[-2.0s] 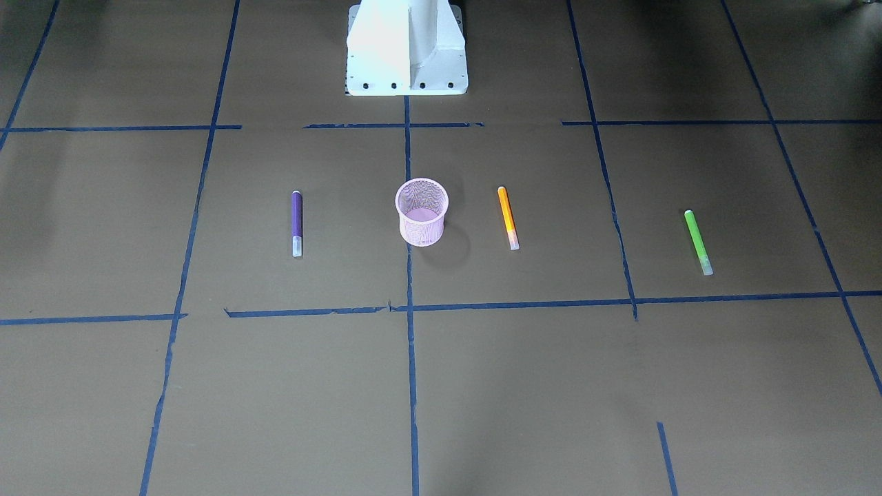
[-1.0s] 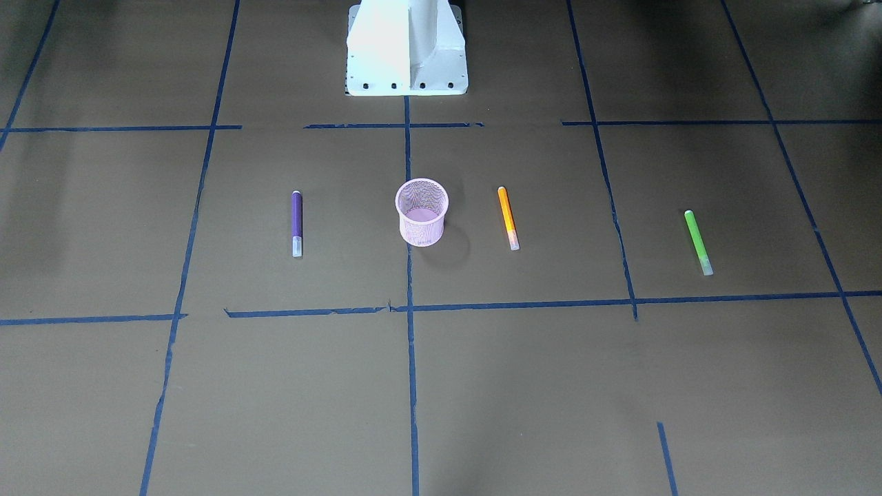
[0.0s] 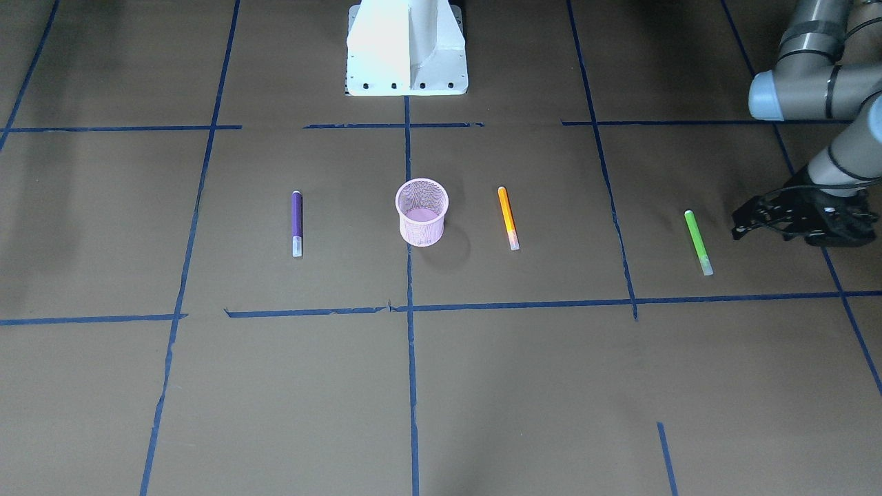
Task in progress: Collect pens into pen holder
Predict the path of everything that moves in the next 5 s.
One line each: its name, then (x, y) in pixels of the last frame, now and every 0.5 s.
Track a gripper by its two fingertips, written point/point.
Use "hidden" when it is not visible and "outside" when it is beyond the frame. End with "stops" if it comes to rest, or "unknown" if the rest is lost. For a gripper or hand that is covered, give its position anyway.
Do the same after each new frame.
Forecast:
green pen: (699, 242) (699, 242) (699, 242) (698, 245) (696, 254) (605, 258) (508, 261) (470, 247) (438, 230) (413, 216) (416, 215)
robot's left gripper: (784, 237)/(737, 236) (736, 243)/(693, 242) (720, 248)/(692, 248) (710, 251)/(696, 251) (702, 260)/(694, 260) (663, 296)/(653, 293) (521, 282)/(511, 278) (409, 234)/(400, 229) (404, 226)/(395, 222) (412, 223)/(403, 219) (424, 221)/(389, 202)

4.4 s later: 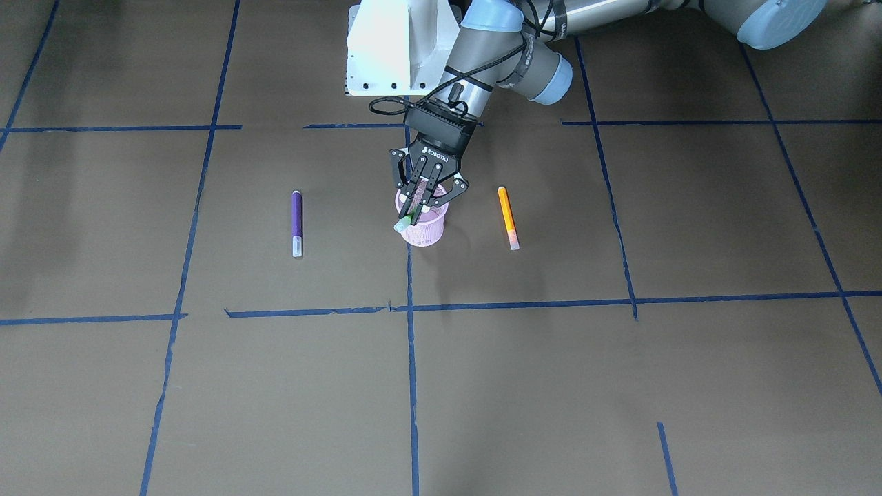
robot's left gripper: (412, 225)/(403, 220) (420, 222)/(392, 207) (443, 223)/(396, 198) (521, 221)/(469, 204) (601, 221)/(546, 209) (648, 225)/(593, 211) stops

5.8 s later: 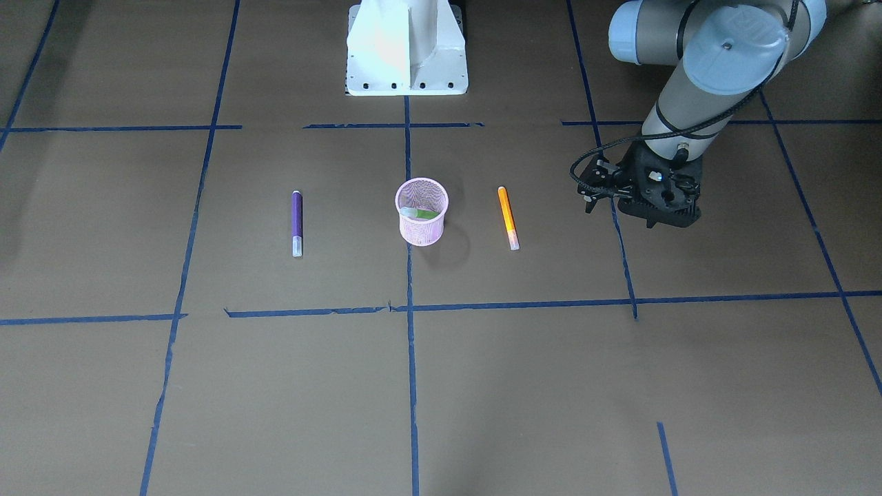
yellow pen: hidden hidden hidden (205, 259) (293, 230) (381, 201) (419, 190) (421, 192) (423, 195) (426, 198) (429, 202)
robot's left gripper: (646, 223)/(591, 209) (645, 225)/(589, 211) (641, 227)/(585, 214) (633, 227)/(577, 215) (631, 228)/(576, 216) (630, 228)/(574, 216) (629, 228)/(573, 215) (626, 227)/(571, 215) (625, 228)/(569, 215) (618, 225)/(563, 214) (586, 226)/(534, 224)
robot's right gripper: outside outside (39, 295)/(25, 300) (228, 267)/(216, 270) (356, 218)/(345, 220) (418, 197)/(407, 199) (428, 194)/(417, 196) (426, 197)/(417, 198) (439, 193)/(409, 198) (439, 202)/(384, 211) (363, 242)/(302, 250)

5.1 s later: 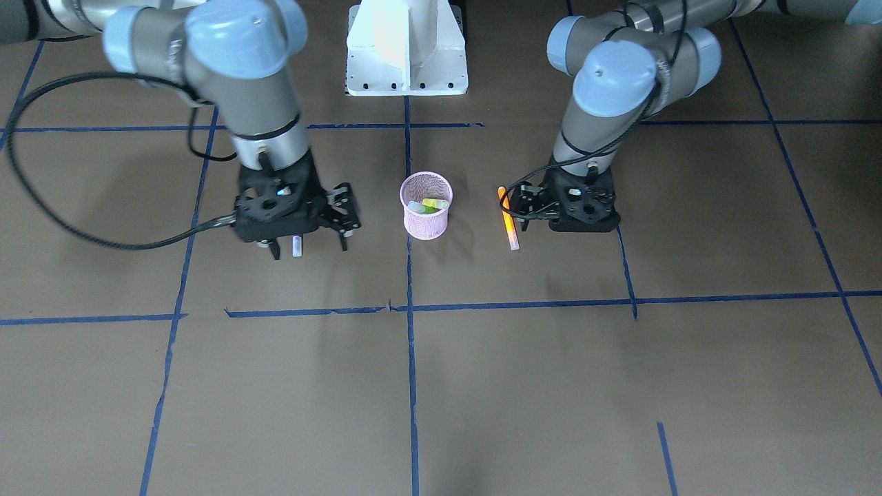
orange pen: (509, 218) (509, 218) (509, 218) (509, 218) (507, 218) (499, 219) (464, 215) (443, 210) (435, 203) (428, 197) (428, 200)
robot's left gripper: (578, 228)/(527, 227) (546, 229)/(504, 233) (528, 223)/(499, 227) (526, 225)/(504, 228) (517, 227)/(509, 228) (506, 228)/(497, 228) (469, 232)/(460, 229) (431, 218)/(421, 214) (425, 210)/(415, 206) (429, 212)/(419, 209) (433, 213)/(415, 206)
robot's right gripper: (346, 247)/(284, 256) (250, 270)/(185, 282) (235, 271)/(170, 284) stops

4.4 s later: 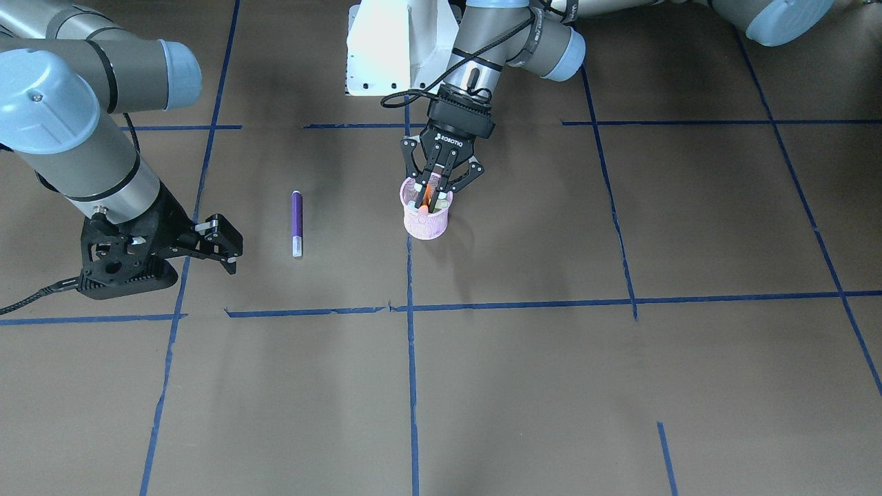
purple pen: (296, 223) (296, 223) (296, 223) (296, 223) (296, 223) (296, 223) (296, 223) (297, 224) (299, 226) (301, 228) (318, 228)
robot's left gripper: (428, 212)/(419, 209) (429, 212)/(419, 208) (447, 209)/(399, 191) (476, 218)/(424, 199) (544, 217)/(490, 204) (596, 218)/(541, 207) stops
robot's right gripper: (232, 270)/(167, 282) (232, 270)/(167, 282) (233, 270)/(168, 282) (241, 267)/(177, 279) (284, 250)/(226, 257) (315, 237)/(265, 238) (307, 230)/(277, 231) (304, 228)/(277, 228) (309, 228)/(286, 229) (305, 231)/(296, 231) (316, 239)/(306, 239)

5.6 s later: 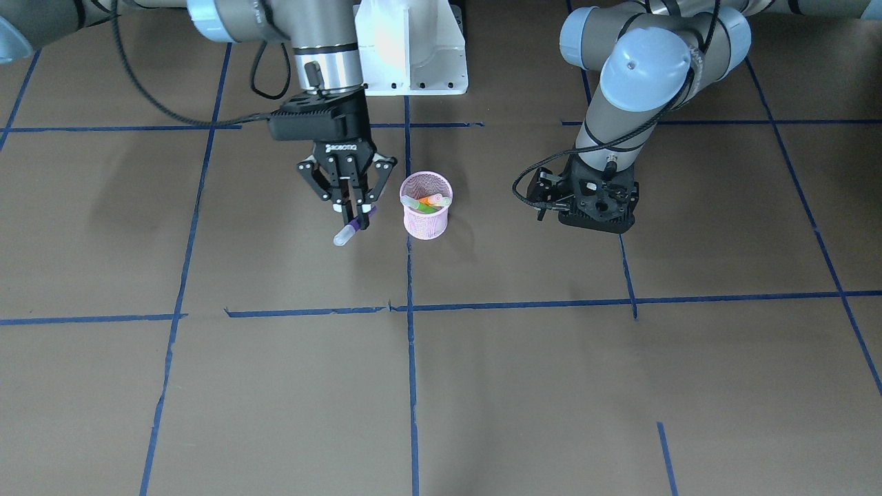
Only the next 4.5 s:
purple pen: (354, 226) (375, 211) (396, 195) (413, 187) (420, 194) (428, 202) stops
robot's left gripper: (597, 226)/(543, 217) (594, 226)/(541, 218) (594, 227)/(540, 218) (592, 227)/(538, 218) (591, 227)/(538, 218) (596, 229)/(542, 220) (664, 247)/(605, 235) (825, 261)/(761, 242) outside outside
robot's right gripper: (364, 230)/(352, 230) (404, 202)/(393, 203) (415, 195)/(405, 195) (424, 194)/(401, 194) (437, 196)/(385, 196) (395, 231)/(338, 231) (253, 266)/(187, 274) (30, 267)/outside outside outside

